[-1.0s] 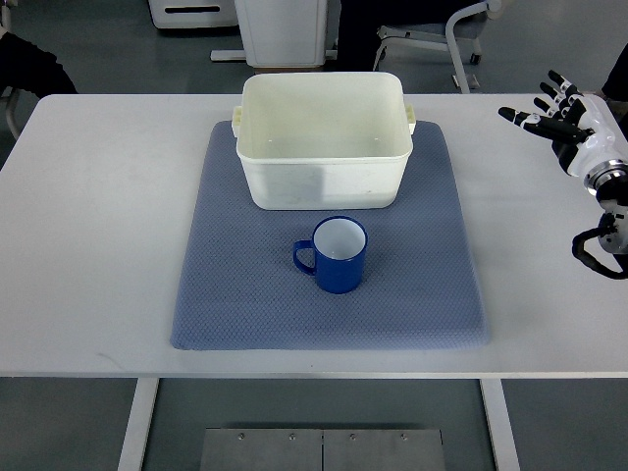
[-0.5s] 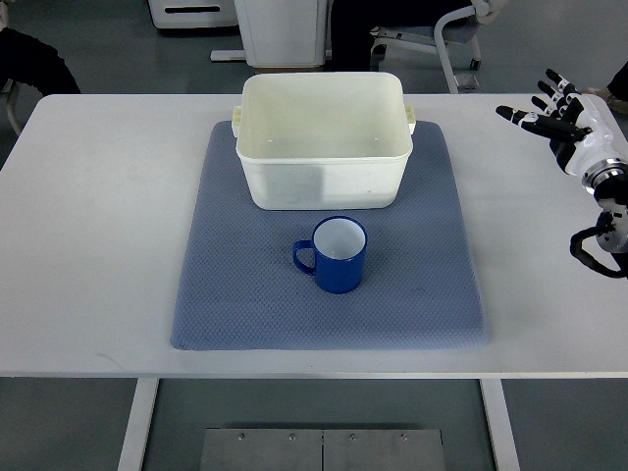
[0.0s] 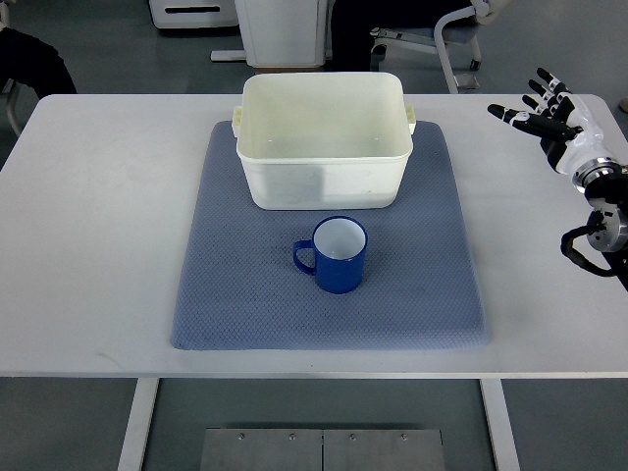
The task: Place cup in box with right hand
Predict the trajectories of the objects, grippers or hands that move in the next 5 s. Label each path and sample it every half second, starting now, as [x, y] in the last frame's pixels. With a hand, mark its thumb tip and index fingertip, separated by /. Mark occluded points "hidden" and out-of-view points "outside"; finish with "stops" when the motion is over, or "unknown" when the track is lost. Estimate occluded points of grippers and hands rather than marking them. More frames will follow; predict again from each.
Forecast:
blue enamel mug: [337, 255] [337, 255] [337, 255] [337, 255] [337, 255] [337, 255] [337, 255] [337, 255] [337, 255] [339, 251] [344, 243]
right robot hand: [489, 108]/[538, 69] [490, 105]/[539, 66] [485, 104]/[533, 64] [440, 103]/[478, 48] [372, 134]/[383, 48] [332, 217]/[322, 125] [327, 241]/[316, 151] [327, 258]/[319, 177] [327, 269]/[321, 189] [329, 270]/[322, 197] [334, 256]/[325, 201]

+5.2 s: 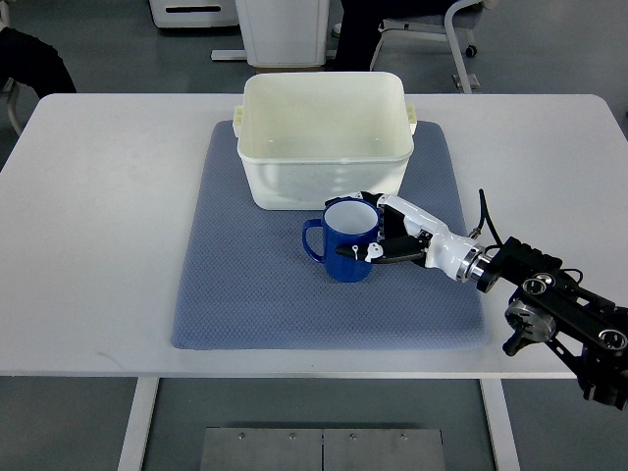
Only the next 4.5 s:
blue enamel mug: [346, 239] [348, 180] [350, 121] [344, 83] [341, 100] [338, 111] [332, 136] [325, 164] stops
right robot hand: [337, 250]/[326, 203] [336, 190]/[329, 140] [336, 130]/[332, 77] [326, 89]/[330, 38] [320, 104]/[327, 58] [318, 116]/[325, 71] [329, 112]/[344, 53] [343, 105]/[367, 27] [415, 99]/[449, 39] [452, 122]/[490, 80]

